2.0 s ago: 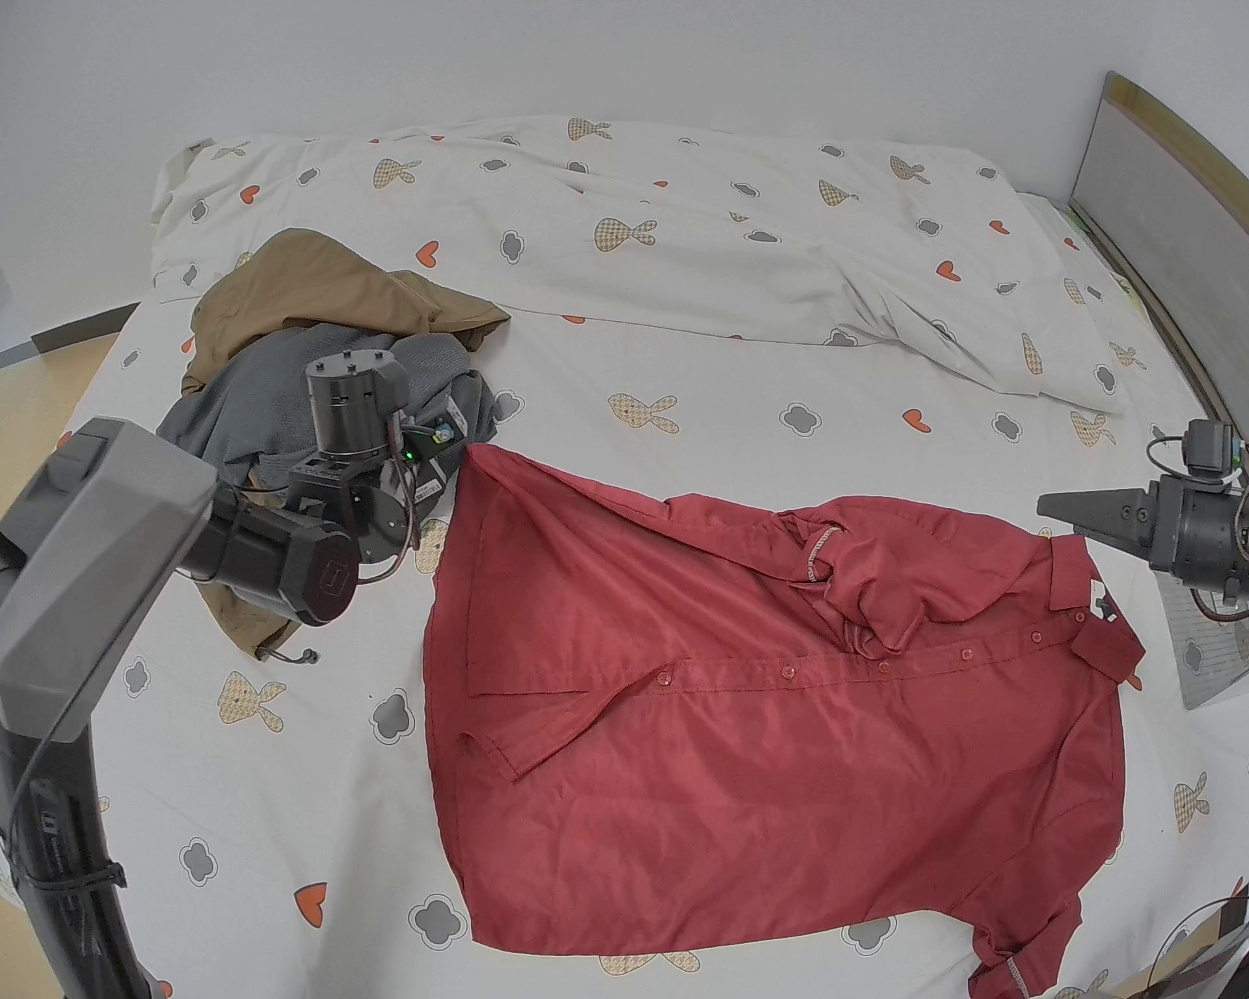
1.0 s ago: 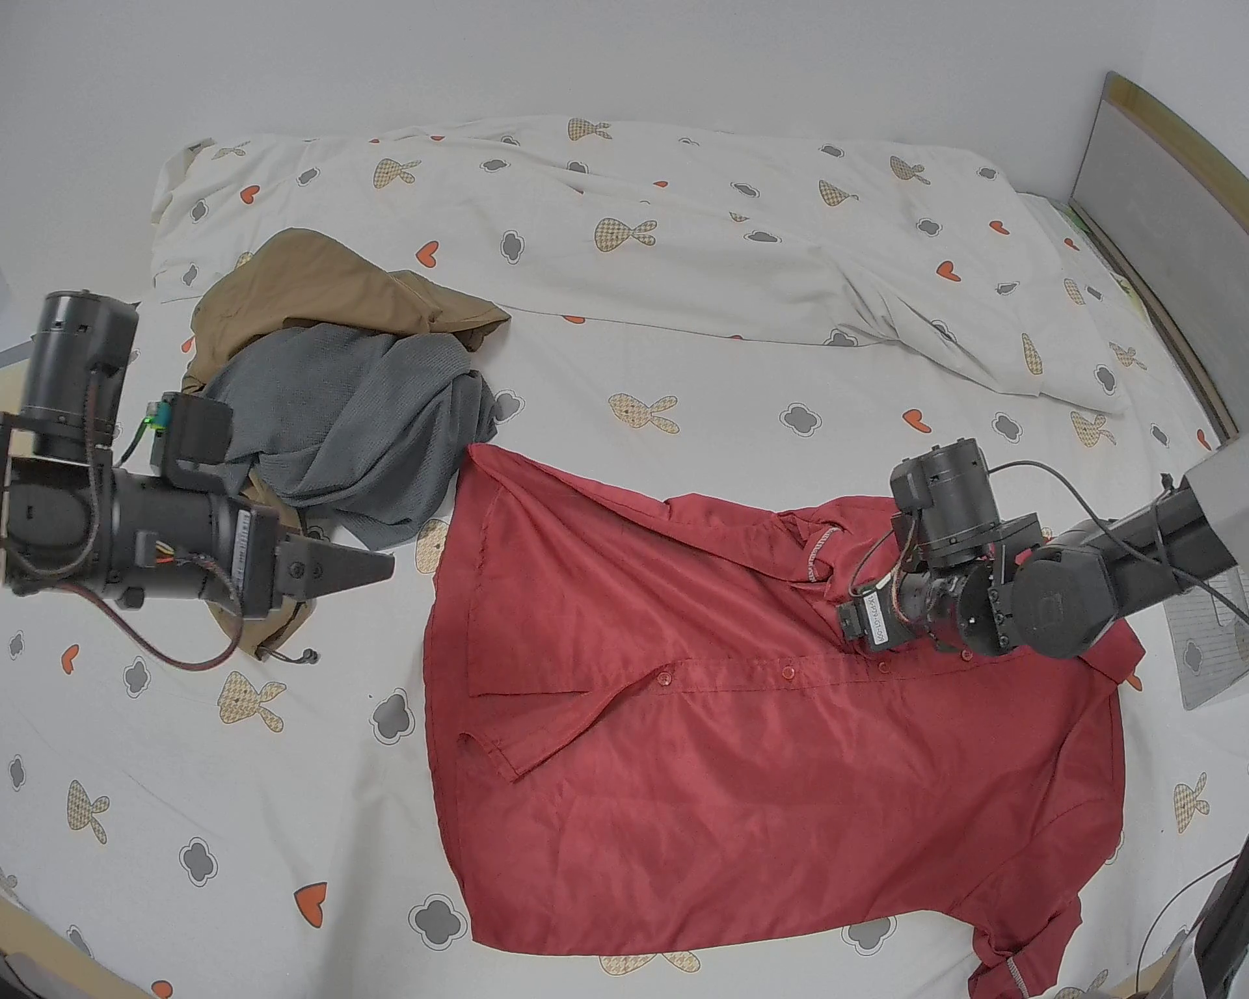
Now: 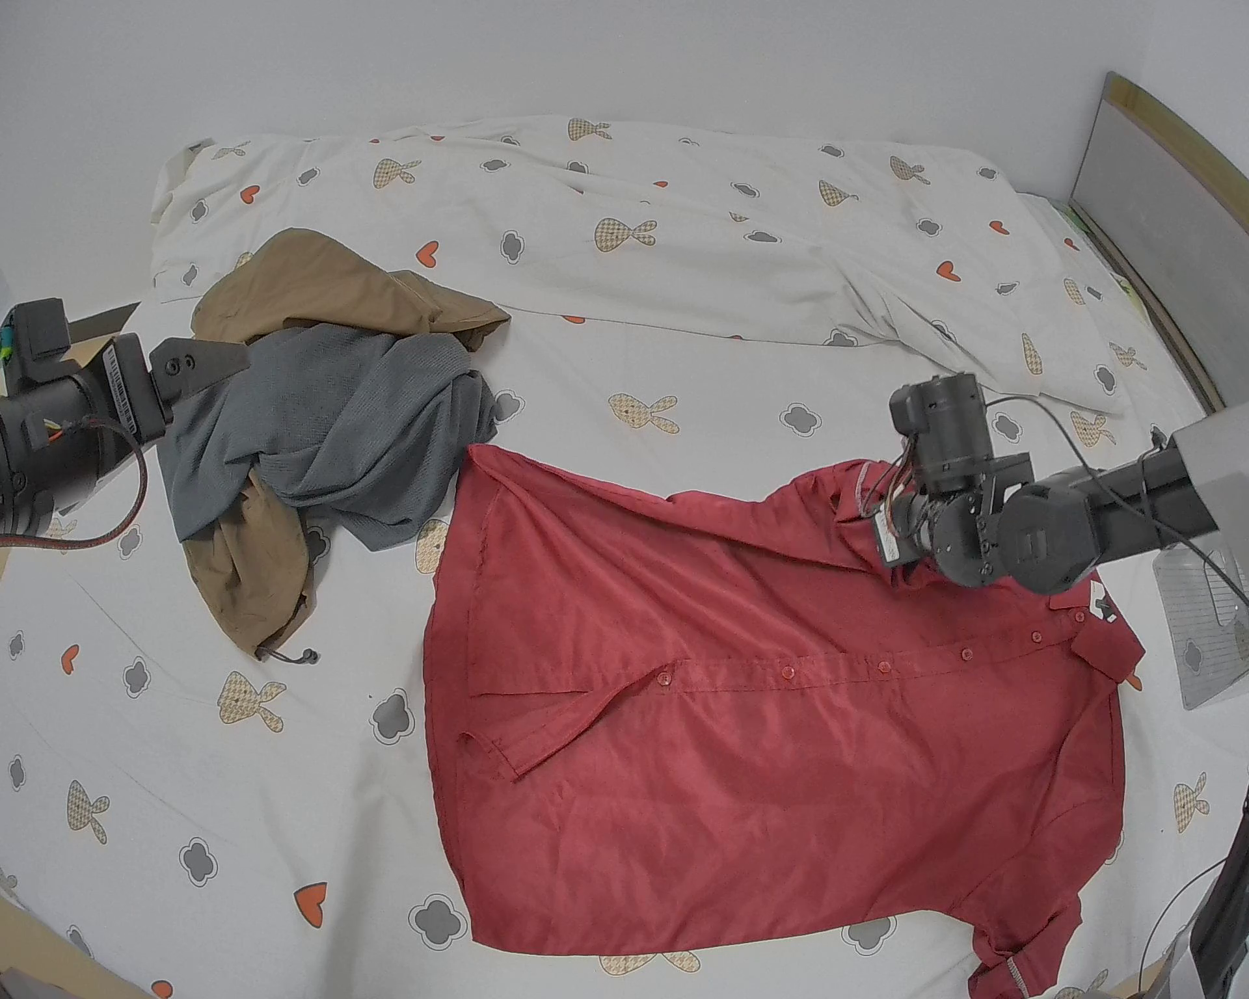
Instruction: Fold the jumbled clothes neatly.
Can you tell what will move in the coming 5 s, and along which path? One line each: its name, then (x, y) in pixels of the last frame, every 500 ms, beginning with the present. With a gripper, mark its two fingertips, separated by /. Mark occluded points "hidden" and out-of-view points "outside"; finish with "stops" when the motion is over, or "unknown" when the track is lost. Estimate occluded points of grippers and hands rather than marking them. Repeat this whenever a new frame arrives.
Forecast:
red button-up shirt: (769, 716) (775, 693) stops
robot's left gripper: (162, 424)/(251, 357) (173, 437)/(265, 375) (194, 441)/(290, 390) (205, 450)/(299, 402) (209, 454)/(305, 409) (215, 460)/(312, 417) (218, 467)/(316, 426) (280, 521)/(375, 494) (382, 700)/(469, 729) (377, 698)/(454, 775) (427, 682)/(503, 767)
robot's right gripper: (920, 500)/(928, 498) (954, 395)/(963, 395) (914, 400)/(979, 402) (935, 348)/(1025, 364) (898, 378)/(977, 415) (898, 395)/(962, 452) (868, 402)/(924, 462) (861, 419)/(916, 486) (931, 434)/(979, 514) (974, 445)/(1013, 527) (1000, 449)/(1035, 531)

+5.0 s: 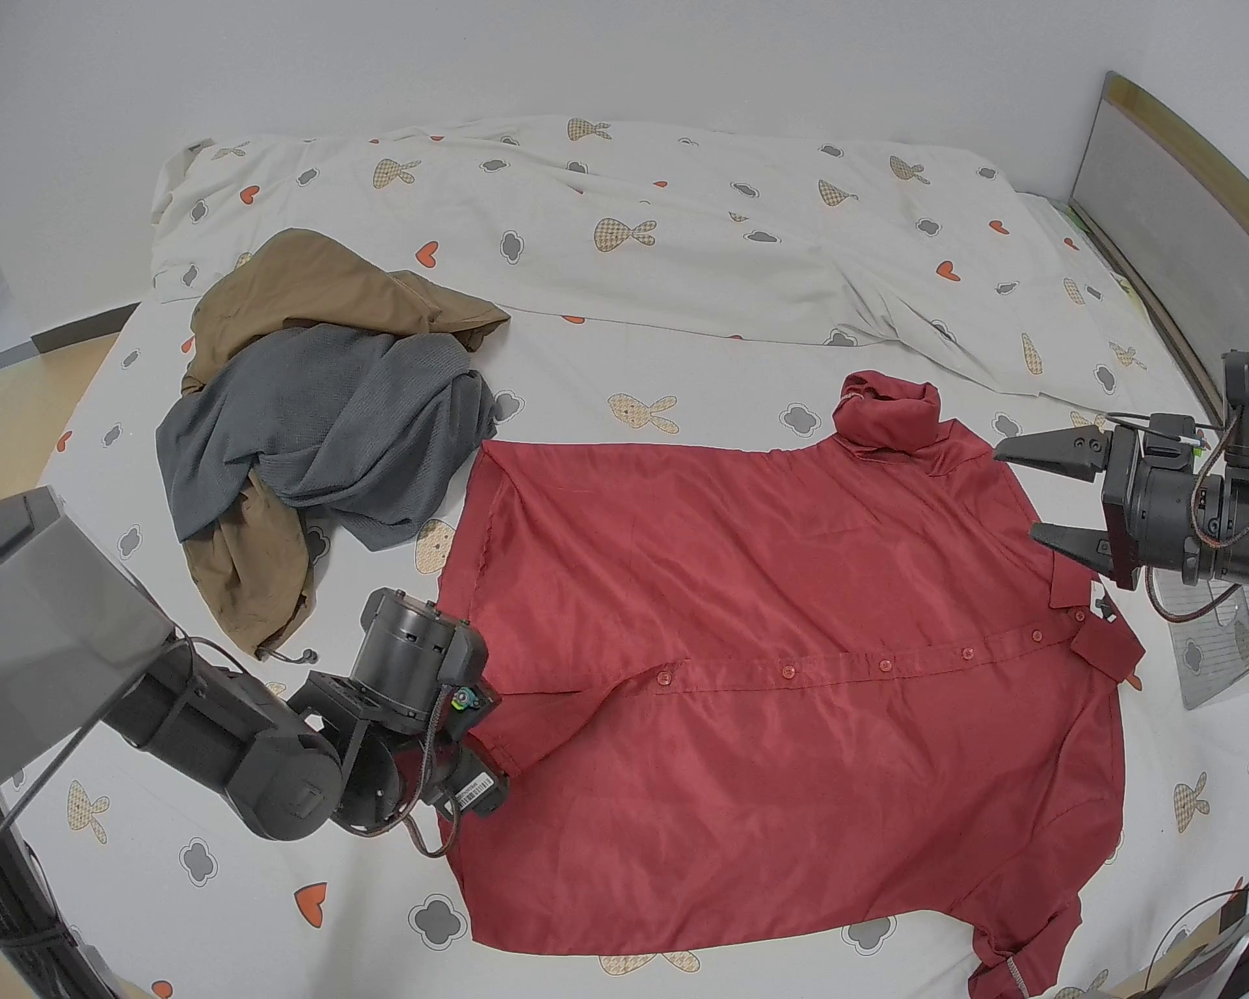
red button-up shirt: (773, 691) (773, 691) (771, 689) (771, 689) (758, 686) (747, 686) stops
robot's left gripper: (427, 682)/(503, 767) (396, 628)/(476, 701) (369, 593)/(462, 648) (403, 607)/(496, 657) (458, 652)/(463, 655) (415, 648)/(420, 651) (388, 623)/(466, 664) (268, 578)/(359, 603) (254, 588)/(346, 589) (302, 598)/(361, 552) (328, 550)/(375, 512)
robot's right gripper: (1000, 449)/(1035, 531) (1001, 452)/(1035, 534) (996, 460)/(1032, 541) (994, 465)/(1029, 546) (992, 469)/(1028, 550) (990, 473)/(1026, 553) (990, 474)/(1027, 554) (1024, 473)/(1060, 550) (1053, 548)/(1097, 595) (1065, 703)/(1116, 737) (998, 825)/(1056, 810)

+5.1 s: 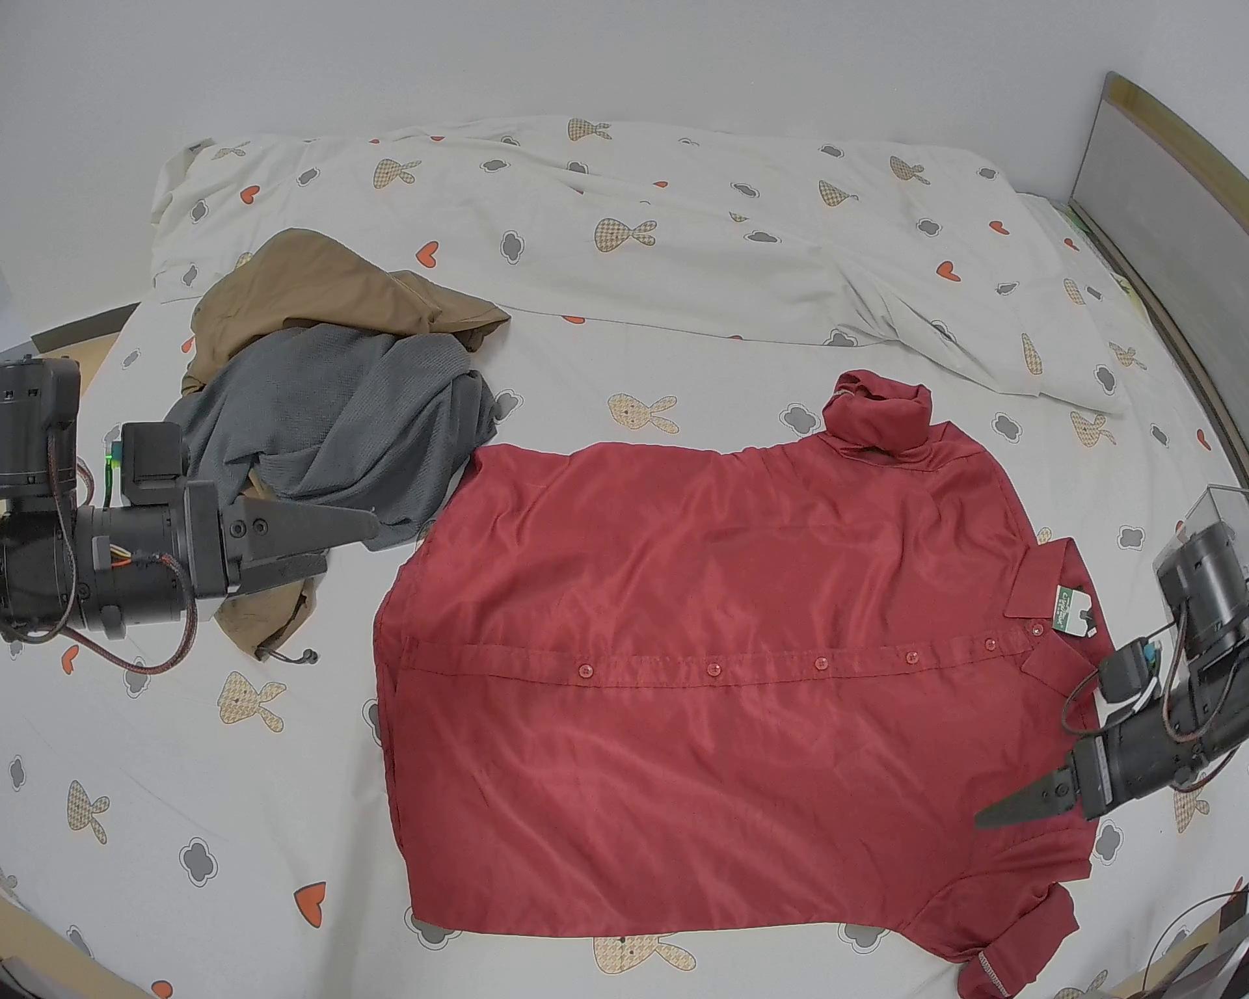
robot's left gripper: (327, 556)/(374, 520) (318, 572)/(362, 538) (321, 584)/(367, 558) (335, 614)/(386, 617) (351, 657)/(427, 684) (372, 636)/(458, 671) (370, 614)/(456, 644) (357, 609)/(442, 636) (347, 604)/(431, 629) stops
robot's right gripper: (980, 818)/(1042, 795) (971, 968)/(1043, 920) (978, 975)/(1050, 923) (1011, 963)/(1085, 875) (1047, 981)/(1110, 879) (1042, 964)/(1099, 859) (1029, 986)/(1072, 882) (1024, 997)/(1061, 894) (1020, 979)/(1060, 876) (1008, 936)/(1067, 834) (1004, 953)/(1057, 861)

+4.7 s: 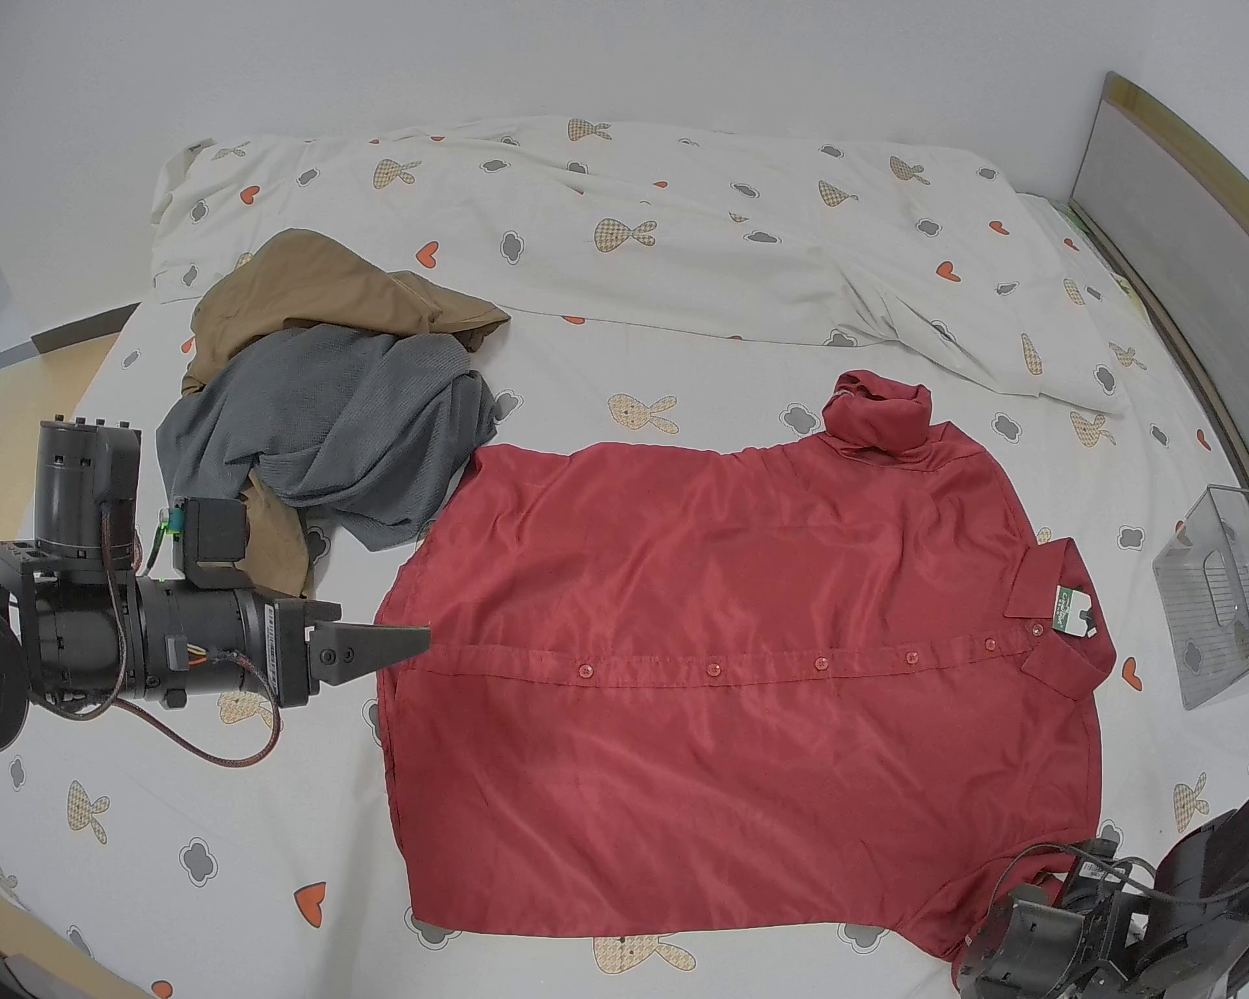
red button-up shirt: (744, 687) (744, 685) (744, 684) (744, 681) (742, 674) (740, 667) (738, 658) (738, 651) (739, 645) (740, 639) (742, 632)
robot's left gripper: (344, 605)/(428, 629) (343, 604)/(427, 629) (345, 612)/(429, 645) (408, 714)/(493, 812) (452, 804)/(524, 913) (449, 830)/(516, 932) (482, 826)/(548, 926) (488, 842)/(551, 944) (508, 827)/(571, 925) (524, 861)/(526, 865) (521, 781)/(524, 785)
robot's right gripper: (1015, 945)/(1070, 845) (1022, 930)/(1040, 899) (1039, 903)/(1043, 897) (1043, 876)/(1049, 869) (1070, 837)/(1076, 831) (1087, 803)/(1093, 798) (1071, 749)/(1077, 745) (1056, 695)/(1062, 692) (1060, 685)/(1066, 682) (1071, 703)/(1077, 700) (1078, 674)/(1084, 671)

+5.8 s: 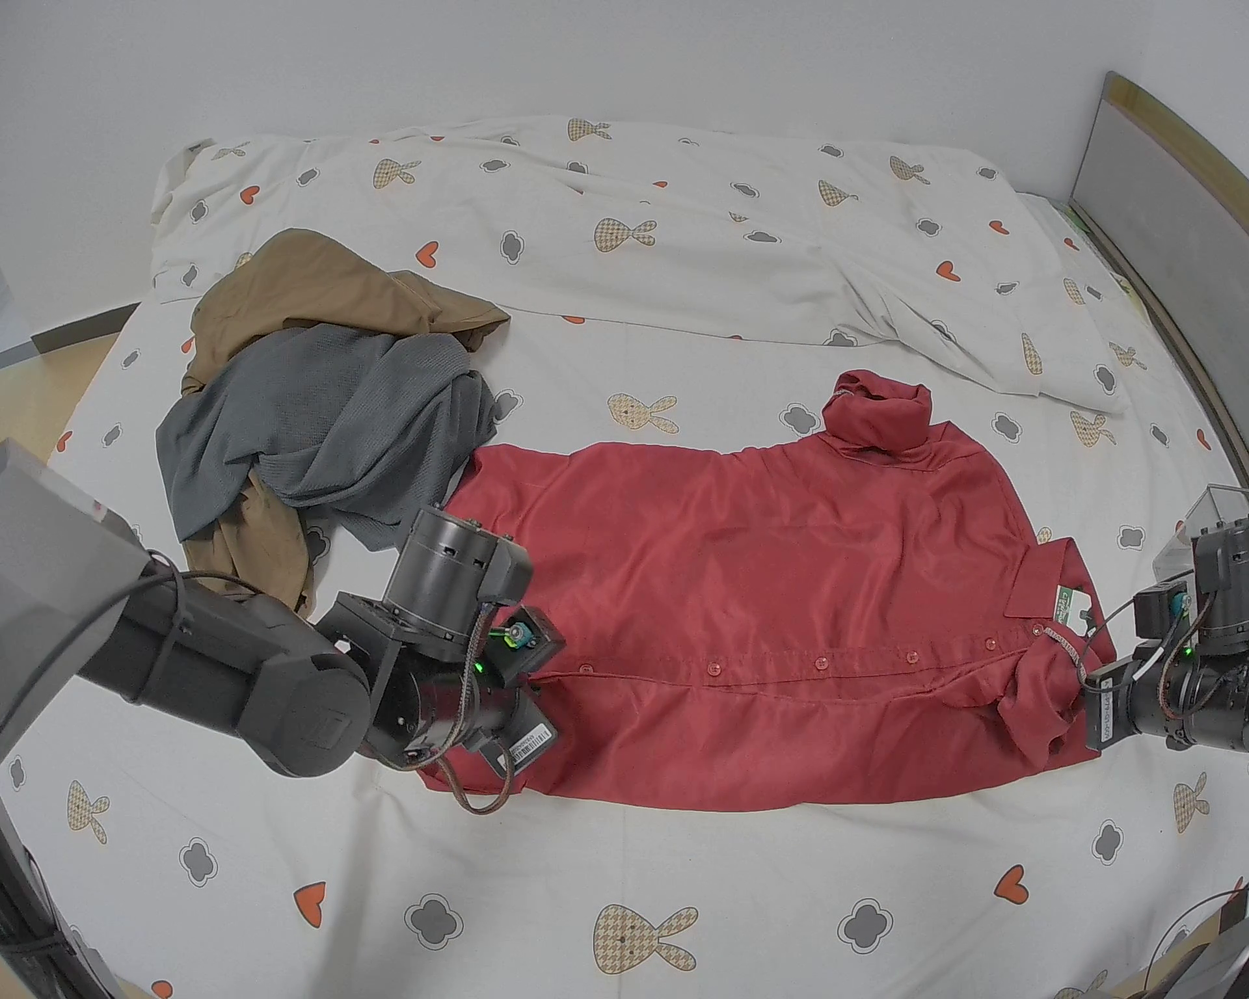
robot's left gripper: (537, 679)/(540, 683) (520, 663)/(523, 666) (488, 609)/(559, 693) (421, 575)/(495, 651) (441, 570)/(516, 648) (437, 619)/(509, 705) (394, 605)/(467, 689) (362, 572)/(435, 648) (324, 544)/(402, 610) (377, 615)/(425, 624) (379, 659)/(394, 632)
robot's right gripper: (1077, 675)/(1083, 673) (1052, 644)/(1058, 642) (1003, 669)/(1088, 642) (1015, 666)/(1100, 640) (985, 709)/(1070, 674) (907, 738)/(995, 702) (903, 751)/(990, 714) (902, 754)/(990, 717) (907, 751)/(994, 715) (916, 745)/(1002, 712) (938, 734)/(1022, 705)

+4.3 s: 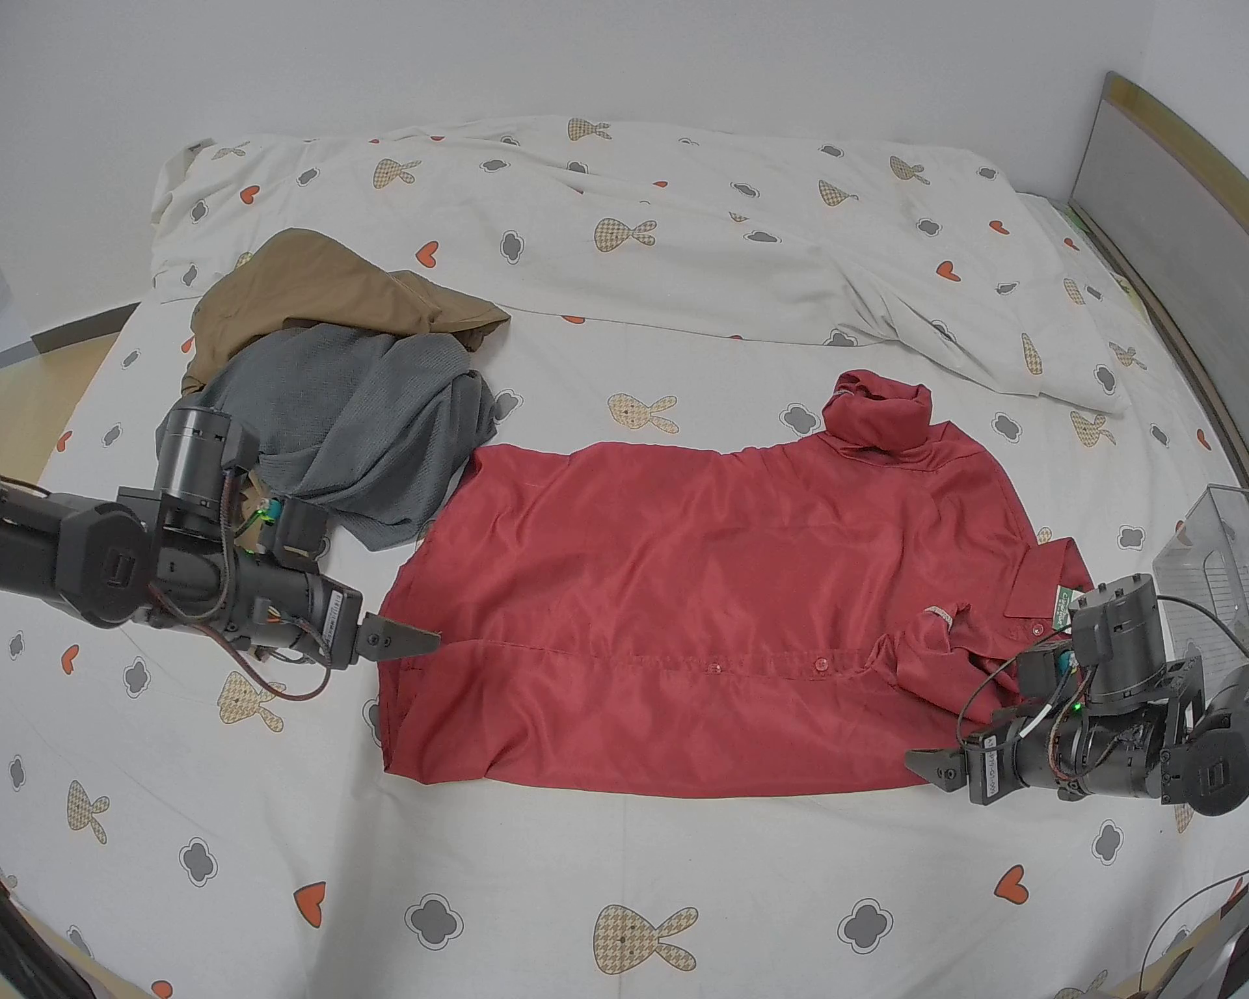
robot's left gripper: (362, 599)/(437, 634) (379, 634)/(382, 616) (411, 679)/(441, 655) (423, 678)/(463, 660) (430, 686)/(464, 672) (434, 669)/(436, 668) (415, 654)/(417, 653) (383, 670)/(423, 652) (341, 607)/(384, 578) (307, 494)/(316, 435) (300, 483)/(305, 422)
robot's right gripper: (910, 750)/(997, 714) (929, 738)/(1015, 708) (945, 733)/(1029, 704) (945, 734)/(1029, 704) (945, 734)/(1029, 705) (945, 736)/(1029, 706) (945, 737)/(1029, 707) (946, 736)/(1030, 707) (970, 671)/(1056, 661) (971, 629)/(1056, 632) (930, 660)/(1017, 656)

